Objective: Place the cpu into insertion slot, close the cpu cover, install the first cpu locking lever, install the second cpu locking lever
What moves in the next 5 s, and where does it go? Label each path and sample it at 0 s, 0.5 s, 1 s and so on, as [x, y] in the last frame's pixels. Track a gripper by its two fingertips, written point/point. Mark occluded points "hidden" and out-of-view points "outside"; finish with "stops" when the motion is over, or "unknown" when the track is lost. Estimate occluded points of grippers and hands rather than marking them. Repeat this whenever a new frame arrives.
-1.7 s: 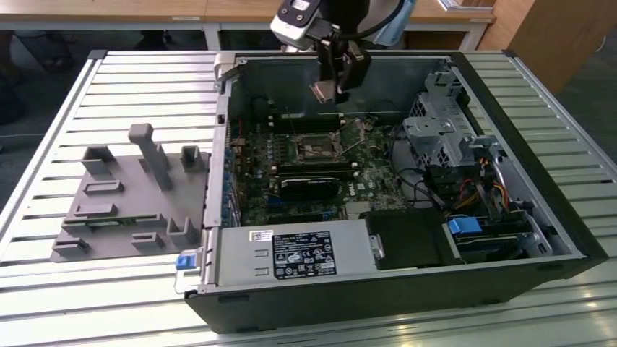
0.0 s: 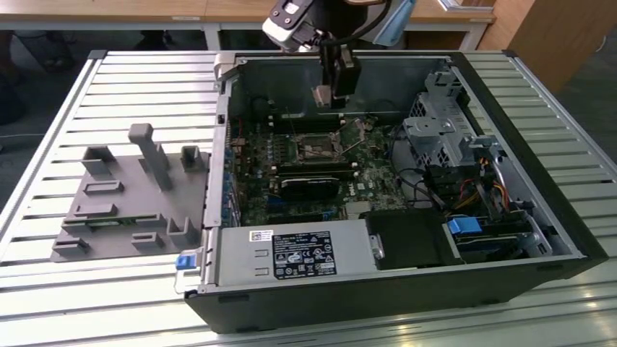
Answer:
square silver CPU: [326, 95] [326, 97] [326, 98] [326, 99] [325, 100] [325, 103] [324, 105] [324, 107] [323, 109] stops
gripper: [337, 110]/[330, 90] [337, 111]/[330, 92] [336, 112]/[330, 93] [336, 114]/[330, 94] [336, 115]/[329, 96] [336, 117]/[329, 98] [335, 119]/[329, 100] [335, 122]/[328, 103] [334, 124]/[328, 105] stops

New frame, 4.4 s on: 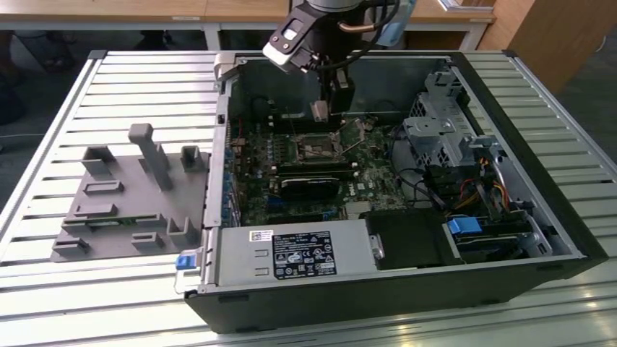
square silver CPU: [323, 110] [322, 112] [322, 115] [321, 117] [320, 120] [319, 123] [319, 125] [318, 128] [318, 130] stops
gripper: [334, 125]/[328, 106] [333, 126]/[328, 107] [332, 129]/[327, 110] [331, 131]/[326, 113] [330, 134]/[326, 116] [328, 138]/[324, 119] [327, 141]/[324, 122] [327, 143]/[323, 125] [327, 144]/[323, 126] stops

